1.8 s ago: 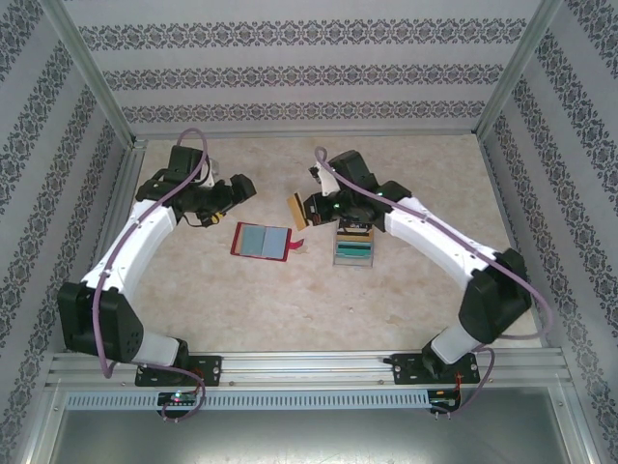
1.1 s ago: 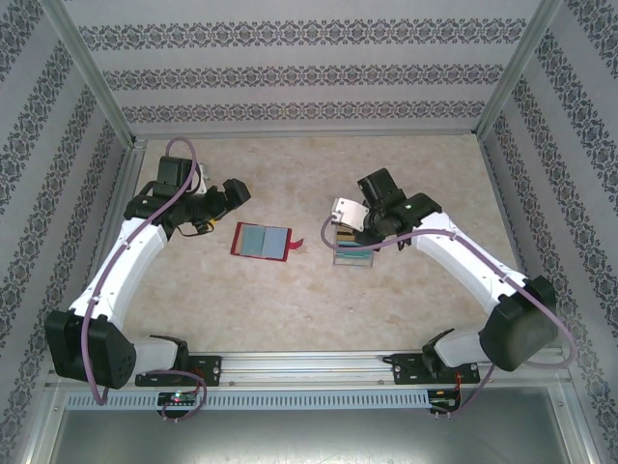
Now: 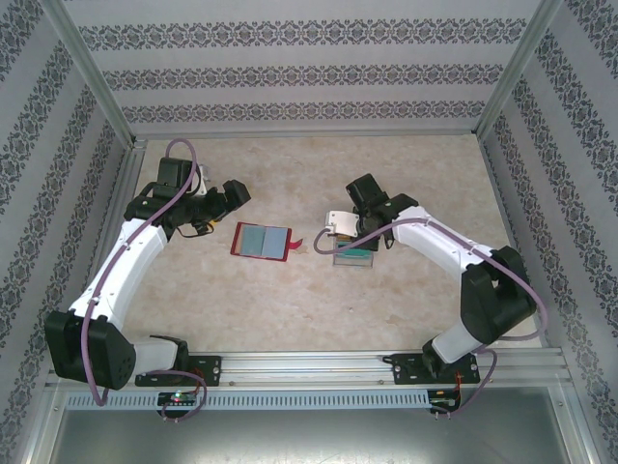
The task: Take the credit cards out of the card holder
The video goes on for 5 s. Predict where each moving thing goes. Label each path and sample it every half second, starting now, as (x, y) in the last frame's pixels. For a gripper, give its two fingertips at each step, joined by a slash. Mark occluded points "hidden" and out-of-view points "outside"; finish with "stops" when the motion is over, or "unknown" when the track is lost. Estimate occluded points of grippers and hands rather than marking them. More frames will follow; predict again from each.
robot's left gripper: (222, 217)/(248, 199) (222, 217)/(248, 199) (223, 218)/(248, 200) (224, 224)/(247, 208) (237, 237)/(253, 225) (241, 243)/(257, 231) (248, 238)/(262, 227) (262, 237)/(277, 225) (260, 229)/(273, 218) (252, 233)/(254, 231) (249, 232)/(251, 230)
robot's right gripper: (357, 235)/(357, 234) (356, 234)/(357, 230) (359, 230)/(361, 224) (330, 209)/(338, 202) (287, 240)/(294, 238) (285, 240)/(292, 240) (285, 241)/(292, 242) (284, 240)/(291, 241) (290, 232)/(298, 234) (269, 228)/(274, 229) (268, 240)/(273, 241)

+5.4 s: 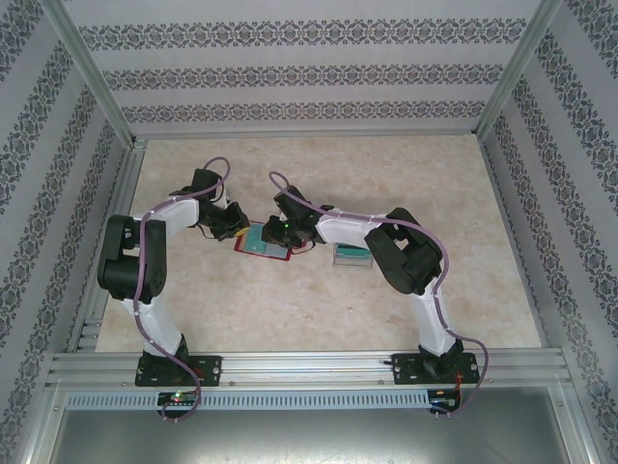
teal credit card: (256, 238) (256, 238) (256, 238) (261, 238) (263, 239) (261, 238) (264, 238) (278, 236) (297, 228) (317, 221) (338, 236)
robot's left gripper: (247, 229)/(249, 228) (247, 236)/(249, 234) (247, 235)/(249, 234) (248, 235)/(248, 234) (248, 235)/(248, 235) (248, 235)/(248, 235) (248, 235)/(248, 235) (248, 235)/(248, 234) (247, 235)/(248, 234) (233, 220)/(257, 202) (231, 217)/(253, 199)
robot's right gripper: (265, 238)/(271, 240) (264, 240)/(269, 242) (265, 242)/(266, 242) (269, 242)/(270, 242) (272, 242)/(274, 243) (268, 238)/(271, 240) (266, 238)/(267, 238) (282, 239)/(282, 240) (291, 237)/(292, 237) (316, 214)/(317, 214) (349, 239)/(349, 238)

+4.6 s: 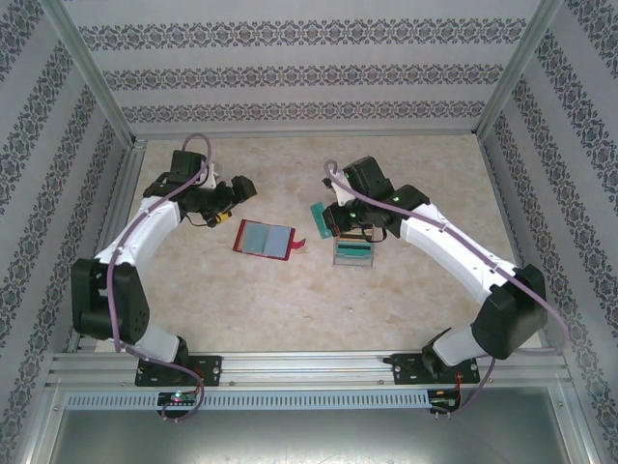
teal credit card: (321, 219) (343, 240) hidden hidden (351, 247) stops
robot's left gripper: (232, 213)/(255, 196) (231, 220)/(253, 202) (230, 222)/(253, 204) (230, 223)/(253, 205) (230, 223)/(253, 205) (231, 225)/(254, 207) (237, 236)/(255, 224) (242, 244)/(258, 232) (244, 246)/(260, 234) (256, 241)/(270, 229) (271, 240)/(285, 230)
robot's right gripper: (326, 220)/(327, 220) (351, 240)/(352, 240) (358, 247)/(358, 247) (353, 251)/(353, 250) (354, 248)/(355, 243) (355, 236)/(359, 230) (298, 234)/(304, 231) (283, 245)/(289, 244) (284, 247)/(290, 247) (282, 247)/(288, 247) (290, 245)/(295, 245)

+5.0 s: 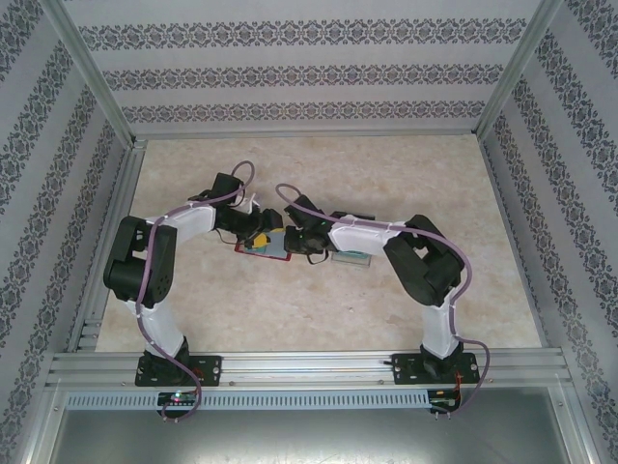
robot's left gripper: (270, 240)/(284, 230) (253, 225)/(261, 218) (245, 236)/(246, 235) stops
robot's right gripper: (289, 245)/(295, 246) (280, 235)/(285, 236) (267, 237)/(270, 238) (265, 242)/(269, 243) (261, 240)/(264, 241) (262, 241)/(263, 241) (265, 241)/(266, 241) (268, 241)/(269, 242) (272, 239)/(273, 239) (271, 239)/(272, 239) (278, 239)/(278, 240)

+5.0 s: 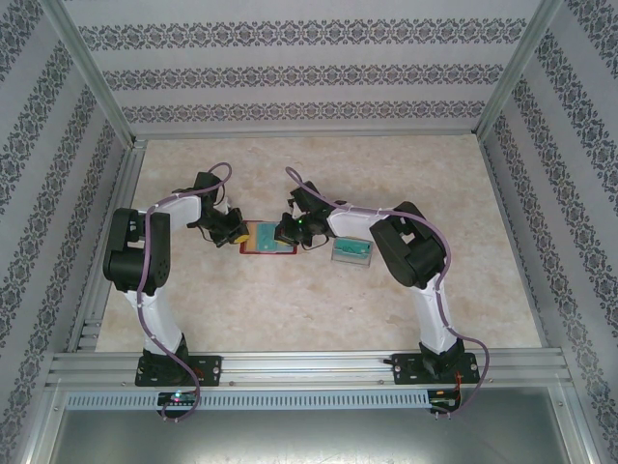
teal credit card: (267, 237) (270, 237) (271, 237) (271, 237) (271, 237) (270, 237) (271, 237) (281, 237) (295, 231) (308, 224) (324, 234)
robot's left gripper: (247, 238)/(247, 238) (247, 238)/(247, 238) (250, 235)/(253, 233) (264, 238)/(266, 237) (263, 240)/(264, 239) (262, 240)/(263, 240) (259, 240)/(259, 239) (256, 240)/(256, 240) (252, 239)/(252, 239) (242, 233)/(252, 228) (239, 217)/(260, 203)
robot's right gripper: (278, 239)/(278, 240) (282, 239)/(283, 240) (282, 239)/(282, 239) (282, 239)/(282, 240) (277, 239)/(281, 241) (277, 239)/(278, 240) (279, 239)/(279, 239) (288, 239)/(288, 239) (301, 232)/(302, 233) (314, 225)/(315, 225) (338, 232)/(339, 231)

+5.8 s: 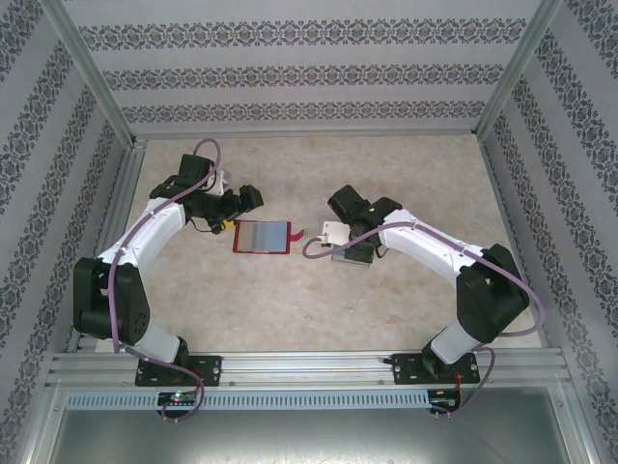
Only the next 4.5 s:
robot's left gripper: (237, 222)/(262, 206) (237, 222)/(262, 206) (237, 222)/(262, 206) (237, 224)/(262, 208) (241, 238)/(260, 226) (237, 240)/(257, 226) (243, 241)/(261, 227) (248, 240)/(267, 224) (254, 239)/(273, 224) (260, 235)/(278, 220)
robot's right gripper: (357, 247)/(358, 246) (355, 249)/(355, 248) (359, 244)/(363, 235) (345, 224)/(353, 217) (297, 219)/(304, 217) (284, 235)/(291, 235) (281, 237)/(288, 237) (279, 237)/(285, 237) (279, 237)/(285, 237) (290, 227)/(297, 227)

